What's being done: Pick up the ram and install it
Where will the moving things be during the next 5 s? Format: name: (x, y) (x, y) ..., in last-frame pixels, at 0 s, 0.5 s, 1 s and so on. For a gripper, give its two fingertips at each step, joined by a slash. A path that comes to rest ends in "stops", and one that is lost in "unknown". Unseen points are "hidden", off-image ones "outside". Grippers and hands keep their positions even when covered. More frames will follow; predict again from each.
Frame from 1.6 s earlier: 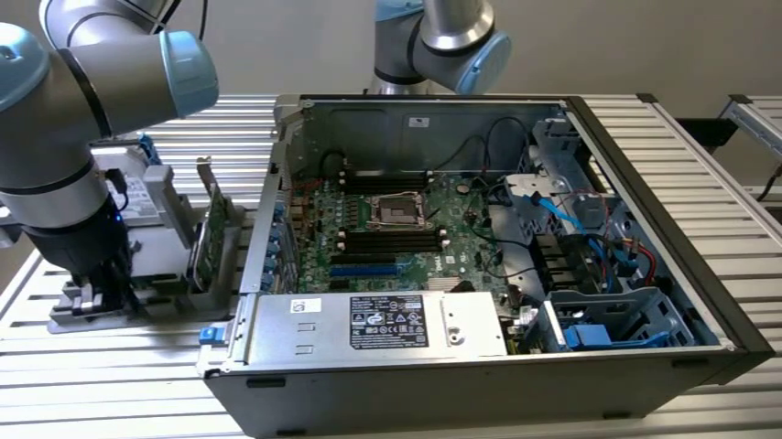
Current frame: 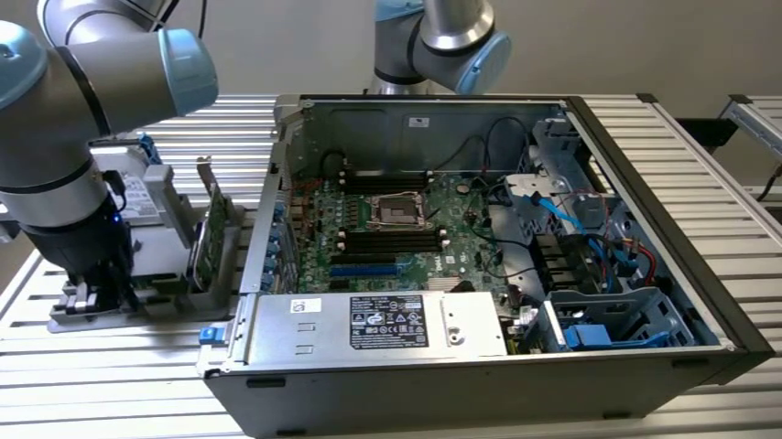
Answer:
green RAM stick: (111, 307) (110, 306) (109, 305) (106, 304) (104, 302) (99, 299) (94, 294) (90, 286) (86, 279) (83, 270) (80, 260)
gripper: (127, 304)/(126, 308) (126, 303)/(125, 307) (124, 303)/(123, 306) (121, 302)/(120, 305) (121, 301)/(120, 304) (121, 299)/(120, 302) (117, 294)/(116, 298) (110, 287)/(109, 291) (102, 278)/(101, 282) (97, 269)/(96, 272) (97, 260)/(95, 264)

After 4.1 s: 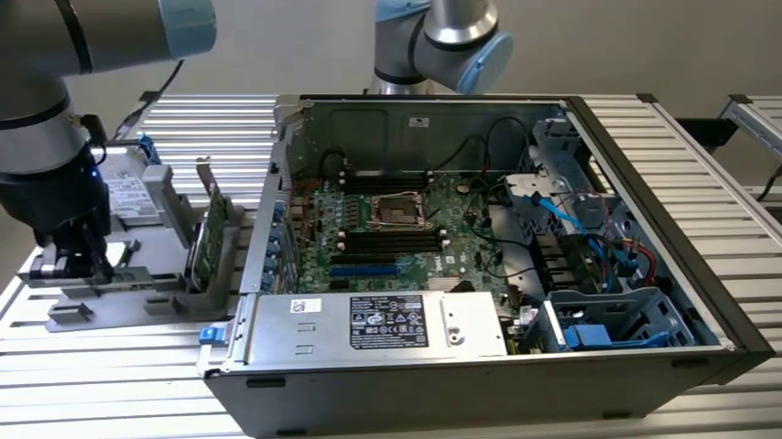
green RAM stick: (86, 278) (83, 268) (79, 259) (81, 249) (80, 237) (78, 223) (87, 209) (96, 194) (109, 178) (132, 170) (159, 169)
gripper: (101, 276)/(100, 280) (97, 267)/(95, 270) (97, 258)/(96, 262) (99, 248)/(98, 252) (100, 238)/(98, 241) (100, 223)/(98, 227) (108, 208)/(107, 211) (119, 192)/(118, 196) (132, 177)/(130, 181) (154, 170)/(153, 174) (180, 170)/(179, 173)

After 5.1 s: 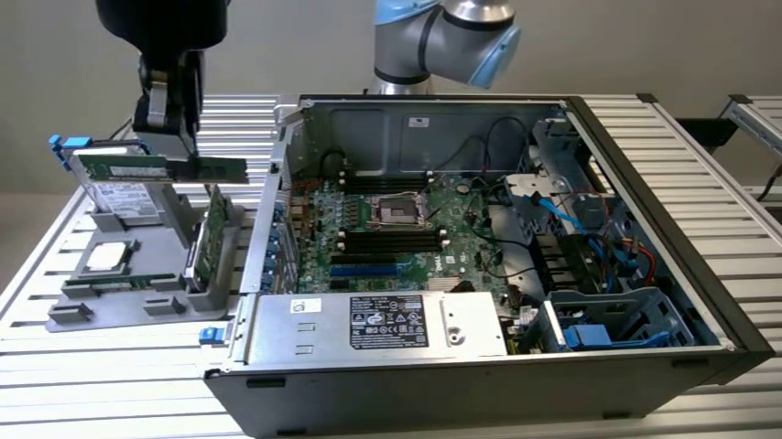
green RAM stick: (165, 168) (191, 168) (218, 168) (244, 168) (271, 169) (298, 170) (325, 170) (349, 168) (368, 167) (381, 171) (388, 173)
gripper: (186, 169)/(185, 173) (212, 169)/(212, 172) (238, 168)/(238, 172) (264, 168)/(264, 172) (290, 170)/(290, 173) (316, 171)/(316, 175) (341, 171)/(341, 174) (364, 169)/(364, 172) (381, 169)/(382, 172) (395, 172)/(396, 175) (401, 174)/(402, 177)

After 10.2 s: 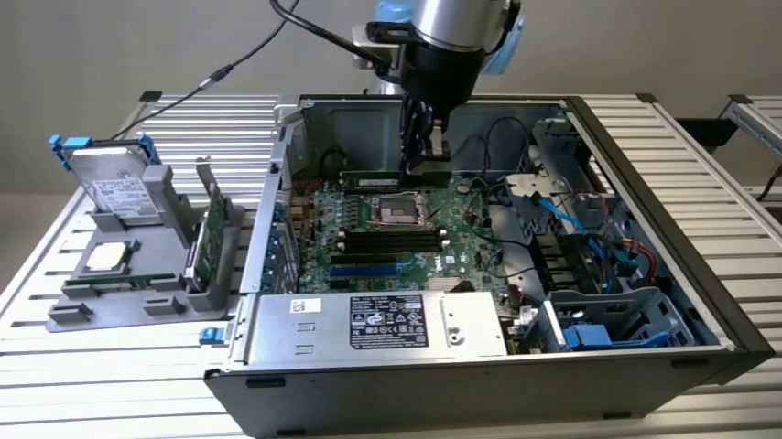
green RAM stick: (395, 180) (394, 186) (395, 190) (395, 196) (396, 201) (396, 205) (395, 210) (395, 215) (395, 219) (394, 225) (394, 228)
gripper: (406, 180)/(407, 183) (405, 186)/(405, 188) (404, 191)/(405, 194) (405, 196)/(405, 199) (405, 201)/(406, 204) (405, 206)/(405, 209) (404, 211)/(405, 213) (404, 215)/(405, 218) (404, 220)/(404, 222) (403, 224)/(404, 227) (403, 229)/(403, 231)

